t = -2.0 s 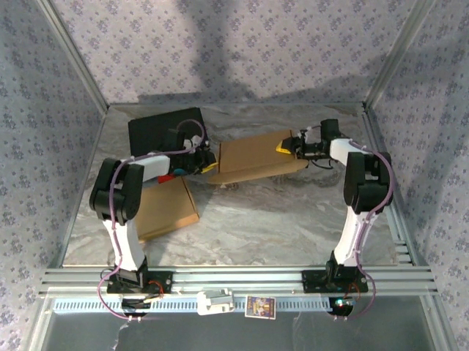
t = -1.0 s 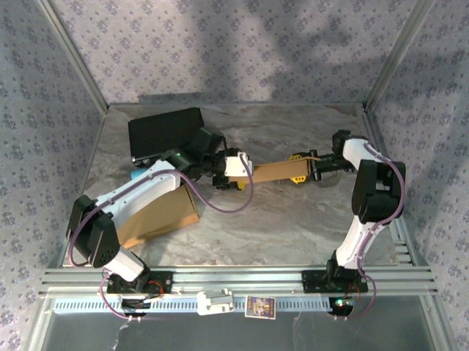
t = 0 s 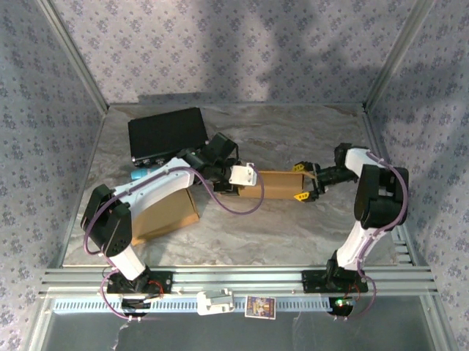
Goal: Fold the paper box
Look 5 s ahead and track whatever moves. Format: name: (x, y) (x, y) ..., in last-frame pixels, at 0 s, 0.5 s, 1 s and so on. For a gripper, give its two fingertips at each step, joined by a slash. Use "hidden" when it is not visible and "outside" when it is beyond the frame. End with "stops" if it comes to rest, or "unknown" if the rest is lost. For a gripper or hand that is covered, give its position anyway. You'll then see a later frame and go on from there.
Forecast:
robot's right gripper: (291, 175)/(294, 196) (317, 145)/(329, 161) (299, 154)/(317, 156) (300, 171)/(320, 165) (296, 172)/(314, 167) (298, 172)/(311, 168) (301, 168)/(312, 164) (304, 167)/(307, 166) (303, 168)/(303, 168) (302, 173)/(302, 173) (304, 172)/(304, 172)

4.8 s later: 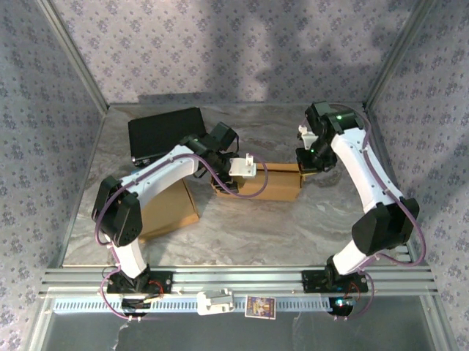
robot's left gripper: (238, 171)/(237, 189) (240, 171)/(238, 190) (241, 173)/(239, 191) (243, 171)/(242, 189) (244, 171)/(243, 190) (245, 172)/(244, 191) (245, 172)/(243, 191) (246, 175)/(245, 193) (245, 175)/(245, 191) (244, 173)/(245, 188) (244, 169)/(246, 184)

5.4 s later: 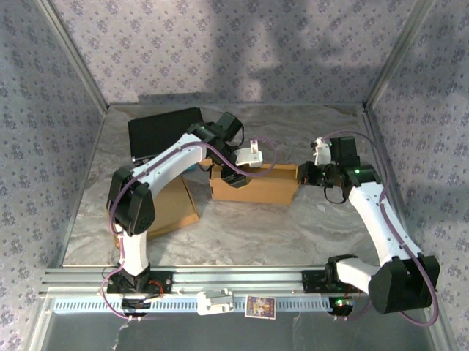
robot's left gripper: (244, 170)/(245, 183) (243, 169)/(245, 182) (244, 168)/(246, 181) (244, 169)/(246, 182) (242, 164)/(246, 179) (234, 156)/(242, 172) (200, 152)/(206, 156) (195, 165)/(204, 171) (201, 169)/(206, 174) (201, 166)/(207, 171) (206, 167)/(206, 167)

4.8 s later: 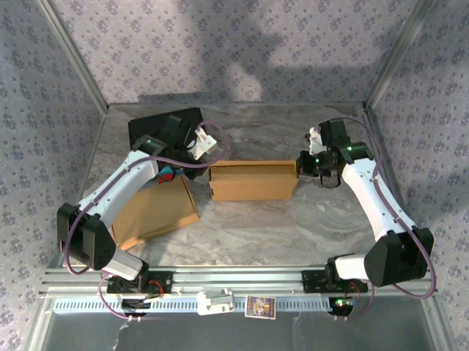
robot's left gripper: (205, 168)/(206, 168) (208, 168)/(208, 168) (211, 170)/(211, 170) (212, 169)/(212, 169) stops

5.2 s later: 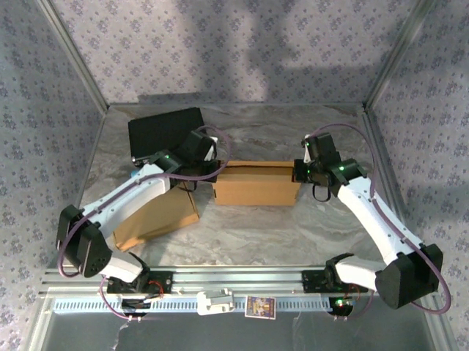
brown cardboard box: (256, 184) (258, 187) (260, 191) (262, 193) (263, 192) (263, 193) (262, 193) (263, 195) (265, 198) (266, 201) (269, 202)
robot's left gripper: (214, 171)/(214, 171) (215, 177)/(215, 177) (216, 178)/(216, 178) (219, 178)/(219, 178) (220, 179)/(220, 179) (219, 180)/(221, 180) (210, 190)/(220, 191) (212, 183)/(220, 180) (219, 186)/(222, 185) (225, 197)/(228, 197) (223, 220)/(226, 221)
robot's right gripper: (297, 170)/(297, 171) (298, 174)/(299, 174) (288, 179)/(302, 186) (302, 176)/(312, 195) (303, 172)/(308, 194) (301, 180)/(305, 195) (300, 184)/(304, 197) (300, 184)/(304, 196) (301, 185)/(304, 194) (308, 197)/(312, 203) (306, 224)/(312, 233)

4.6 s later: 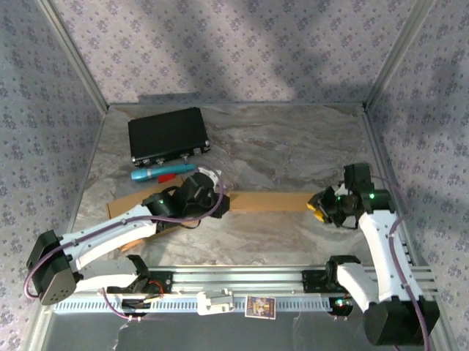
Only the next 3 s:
brown cardboard box: (266, 202) (270, 202) (274, 202) (278, 202) stops
robot's left gripper: (226, 202)/(229, 202) (222, 215)/(226, 216) (187, 161)/(211, 155) (131, 173)/(160, 170) (136, 173)/(162, 172) (130, 170)/(155, 167) (130, 170)/(155, 167)
robot's right gripper: (309, 206)/(314, 212) (306, 217)/(314, 227) (323, 169)/(343, 189) (318, 177)/(343, 182) (315, 167)/(339, 169) stops

